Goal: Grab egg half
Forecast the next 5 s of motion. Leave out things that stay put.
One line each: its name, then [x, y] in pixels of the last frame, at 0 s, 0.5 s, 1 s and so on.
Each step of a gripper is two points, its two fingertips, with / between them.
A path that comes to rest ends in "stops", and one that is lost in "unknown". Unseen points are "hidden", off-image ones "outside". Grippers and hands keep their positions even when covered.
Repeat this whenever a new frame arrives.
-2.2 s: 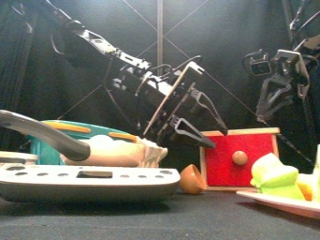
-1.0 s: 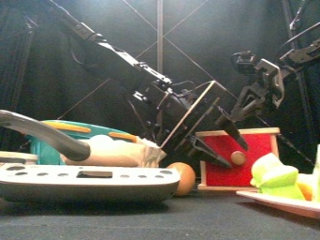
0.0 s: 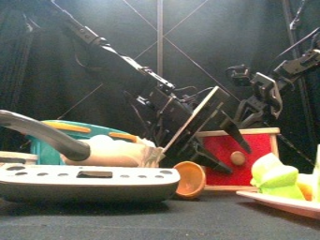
brown eggshell half: [189, 180] [198, 181] [206, 181] [197, 181] [194, 181] stops
red drawer with wooden knob: [238, 160] [236, 160] [234, 159] [231, 159] [226, 158] [223, 158] stops
cream pan with grey handle: [86, 147] [86, 147] [86, 147] [86, 147] [84, 147] [78, 146] [70, 145] [65, 144] stops
white egg half: [102, 144] [102, 144] [102, 144] [102, 144] [101, 144] [91, 143] [89, 142] [93, 144] [93, 145] hidden hidden
left gripper: [250, 152]/[231, 172] [245, 154]/[230, 170] [240, 155]/[230, 167] [234, 154]/[223, 167] [227, 154]/[215, 168] [222, 154]/[210, 169] [222, 156]/[199, 169] [224, 130]/[198, 153] [212, 100]/[193, 126] [188, 91]/[174, 113] [162, 85]/[151, 106]
right gripper: [238, 130]/[234, 128] [236, 131]/[232, 128] [234, 131]/[230, 129] [234, 131]/[230, 129] [235, 130]/[231, 128] [235, 130]/[231, 128] [236, 129]/[232, 127] [237, 128]/[233, 125] [233, 114]/[230, 112] [225, 116]/[222, 114] [225, 129]/[219, 128]

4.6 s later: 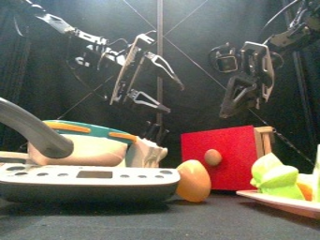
left gripper: [183, 90]/[170, 111] [156, 84]/[146, 105] [139, 81]/[131, 102] [134, 83]/[126, 104] [130, 85]/[122, 105] [127, 82]/[120, 103] [121, 84]/[114, 100] [106, 97]/[93, 97] [97, 112]/[77, 102] [107, 133]/[82, 138] [97, 145]/[51, 147]
right gripper: [223, 118]/[220, 115] [226, 132]/[219, 131] [226, 144]/[217, 144] [222, 152]/[213, 151] [217, 158]/[208, 157] [218, 148]/[209, 147] [214, 137]/[207, 136] [197, 125]/[192, 123] [183, 115]/[179, 111] [178, 109]/[174, 105] [178, 110]/[175, 106]

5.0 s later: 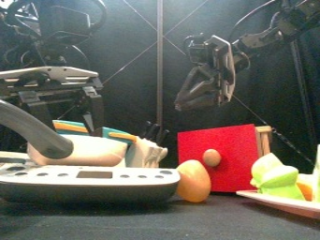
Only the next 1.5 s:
left gripper: [97, 145]/[51, 147] [106, 147]/[64, 148] [110, 149]/[69, 149] [105, 148]/[72, 149]
right gripper: [178, 110]/[175, 106] [181, 115]/[178, 111] [182, 121]/[179, 117] [182, 125]/[179, 121]

